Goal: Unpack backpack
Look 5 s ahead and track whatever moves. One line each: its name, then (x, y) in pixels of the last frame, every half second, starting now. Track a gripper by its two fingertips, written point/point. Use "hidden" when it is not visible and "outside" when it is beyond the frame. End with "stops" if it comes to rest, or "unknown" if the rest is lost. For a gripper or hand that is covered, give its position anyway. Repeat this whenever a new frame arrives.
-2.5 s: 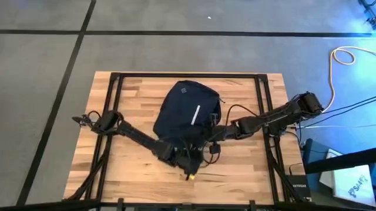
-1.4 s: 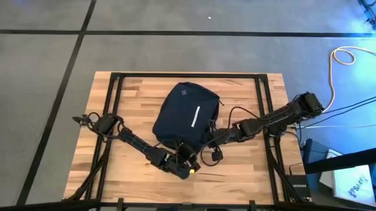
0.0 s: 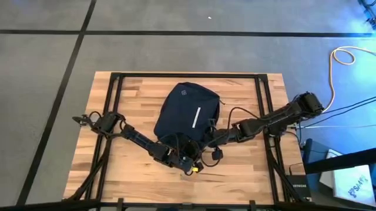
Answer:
navy blue backpack: (188, 118) (189, 118) (189, 119) (191, 119) (198, 121) (205, 122) (213, 122) (216, 121) stops
left gripper: (193, 147)/(194, 149) (190, 148)/(192, 150) (185, 149)/(189, 152) (181, 150)/(187, 154) (182, 150)/(188, 154) (183, 150)/(189, 154) (184, 148)/(190, 152) (191, 141)/(195, 147) (199, 135)/(200, 143) (199, 133)/(200, 140) (198, 132)/(198, 140)
right gripper: (199, 144)/(200, 147) (200, 145)/(201, 147) (205, 146)/(206, 148) (211, 146)/(212, 148) (222, 142)/(223, 144) (233, 138)/(233, 140) (244, 135)/(244, 136) (244, 136)/(244, 139) (243, 137)/(242, 142) (229, 142)/(230, 149) (213, 145)/(215, 152)

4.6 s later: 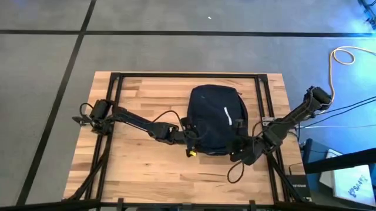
left gripper: (199, 132)/(200, 140) (197, 132)/(198, 139) (195, 135)/(196, 139) (194, 137)/(195, 139) (193, 134)/(194, 136) (193, 124)/(194, 126) (193, 114)/(194, 116) (193, 109)/(193, 111) (192, 108)/(193, 109) stops
right gripper: (226, 144)/(227, 151) (209, 146)/(211, 152) (207, 149)/(208, 152) (209, 149)/(209, 151) (212, 150)/(213, 151) (218, 151)/(219, 153) (224, 153)/(225, 155) stops

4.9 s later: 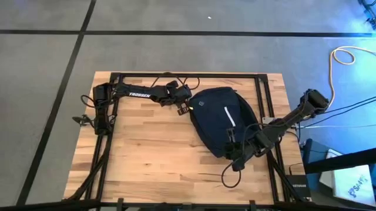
navy blue backpack: (224, 121) (226, 125) (225, 126) (220, 127) stops
left gripper: (191, 105)/(192, 108) (194, 108)/(194, 113) (198, 110)/(197, 117) (198, 116)/(196, 124) (198, 128)/(194, 138) (199, 134)/(195, 145) (198, 140)/(195, 146) (197, 144)/(196, 146) stops
right gripper: (225, 152)/(226, 154) (227, 155)/(229, 157) (223, 155)/(224, 156) (213, 152)/(214, 154) (212, 152)/(213, 154) (212, 152)/(213, 154) (212, 152)/(213, 154) (211, 152)/(213, 154) (210, 152)/(212, 155) stops

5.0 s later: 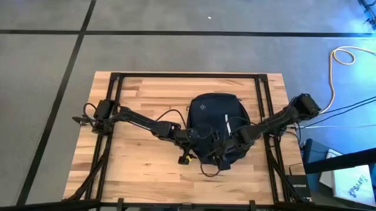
right gripper: (208, 149)/(211, 155) (206, 148)/(209, 154) (205, 147)/(208, 153) (204, 147)/(206, 152) (204, 148)/(205, 151) (204, 149)/(205, 151) (203, 148)/(204, 150) (204, 147)/(205, 149) (206, 141)/(207, 143) (208, 125)/(209, 127) (211, 99)/(211, 101)

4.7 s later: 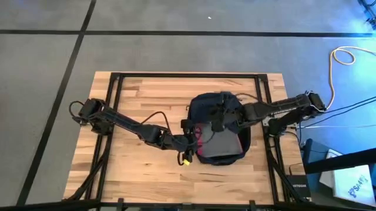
navy blue backpack: (219, 128) (219, 121) (220, 115) (219, 115) (219, 118) stops
left gripper: (198, 141)/(197, 150) (197, 139)/(197, 147) (196, 136)/(196, 144) (195, 137)/(195, 143) (194, 139)/(194, 142) (194, 140)/(194, 142) (194, 140)/(194, 142) (194, 141)/(194, 143) (194, 141)/(194, 143) (194, 140)/(194, 145) (197, 136)/(196, 146)
right gripper: (209, 117)/(209, 119) (212, 86)/(212, 88) (215, 56)/(214, 57) (204, 60)/(203, 62) (199, 70)/(199, 73) (202, 79)/(203, 82) (205, 87)/(207, 91) (206, 76)/(206, 79) (219, 79)/(221, 81) (211, 108)/(213, 111) (204, 129)/(205, 132)

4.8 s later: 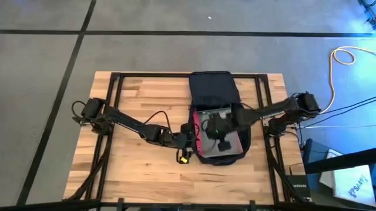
left gripper: (195, 138)/(194, 148) (199, 132)/(199, 143) (203, 126)/(204, 137) (201, 122)/(203, 134) (201, 122)/(202, 134) (202, 113)/(204, 124) (204, 111)/(206, 120) (203, 110)/(205, 117) (203, 108)/(205, 113) stops
right gripper: (203, 130)/(204, 133) (206, 128)/(207, 131) (209, 126)/(209, 128) (210, 125)/(210, 127) (210, 125)/(210, 127) (210, 125)/(210, 127) (211, 125)/(211, 127) (211, 125)/(211, 127) (212, 125)/(212, 127) (213, 124)/(213, 126) (220, 120)/(220, 122)

